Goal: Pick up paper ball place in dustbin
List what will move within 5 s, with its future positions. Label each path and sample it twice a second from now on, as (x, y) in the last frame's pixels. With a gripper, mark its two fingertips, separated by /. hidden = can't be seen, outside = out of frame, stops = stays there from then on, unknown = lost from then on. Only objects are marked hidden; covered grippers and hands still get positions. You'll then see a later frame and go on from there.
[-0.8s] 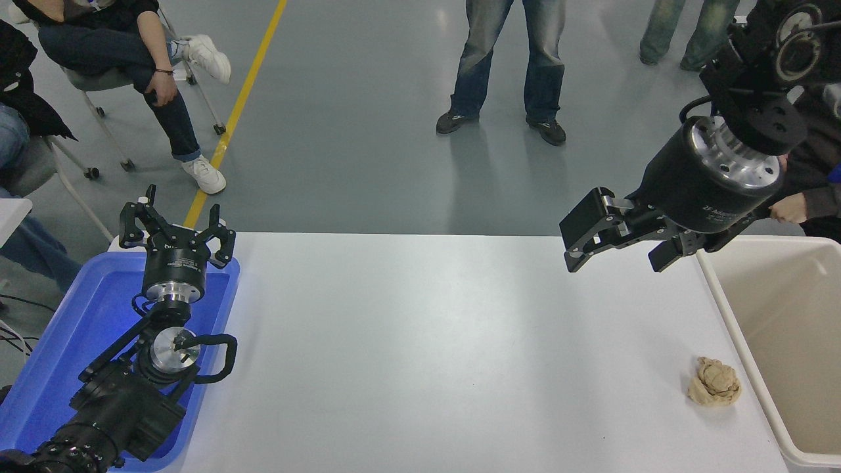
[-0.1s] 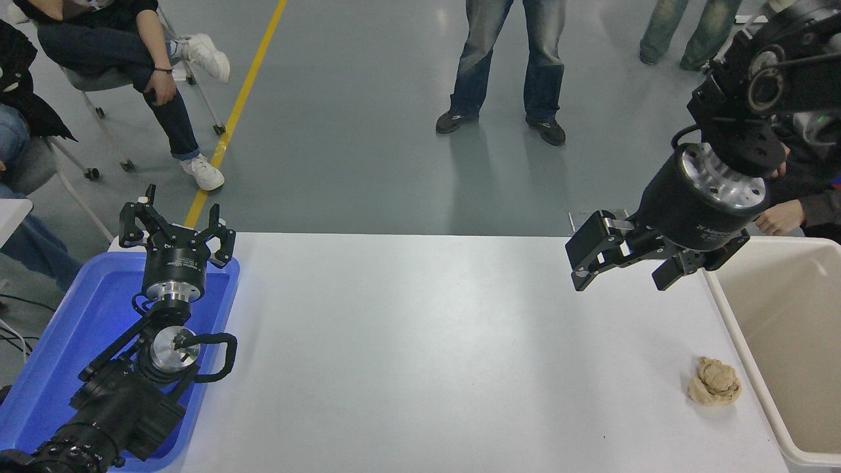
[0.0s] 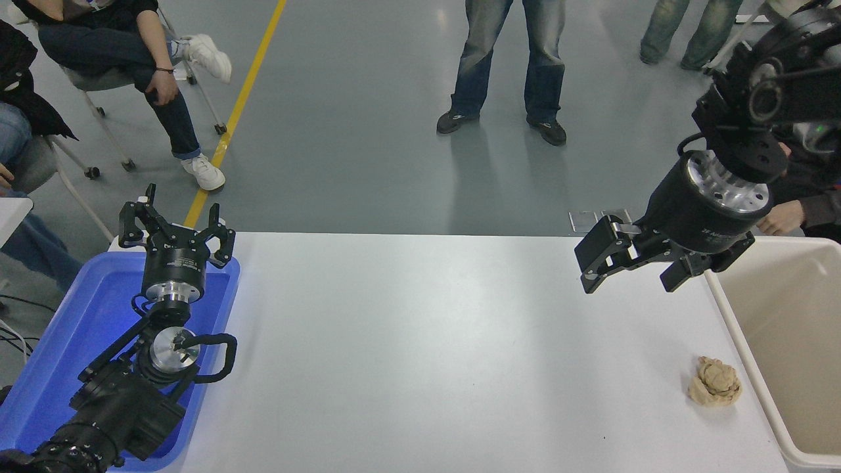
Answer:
crumpled brown paper ball: (715, 382) (715, 382) (715, 382) (715, 384) (718, 388) (719, 394) (715, 390) (784, 302) (827, 251) hidden hidden
robot's right gripper: (594, 285)/(667, 284) (679, 304)/(744, 301) (701, 360)/(760, 361) (693, 370)/(750, 374) (700, 373)/(743, 377) (719, 382)/(719, 382) (717, 365)/(717, 365) (785, 269)/(785, 269) outside outside outside

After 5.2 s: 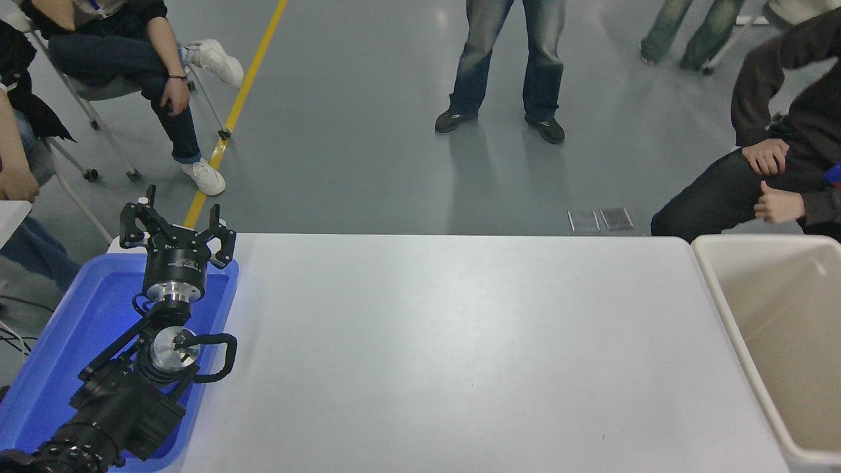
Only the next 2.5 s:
robot's right gripper: outside (798, 330)/outside (770, 332)/(835, 341) (703, 258)/(738, 292) (647, 172)/(611, 215) (638, 196)/(588, 221)

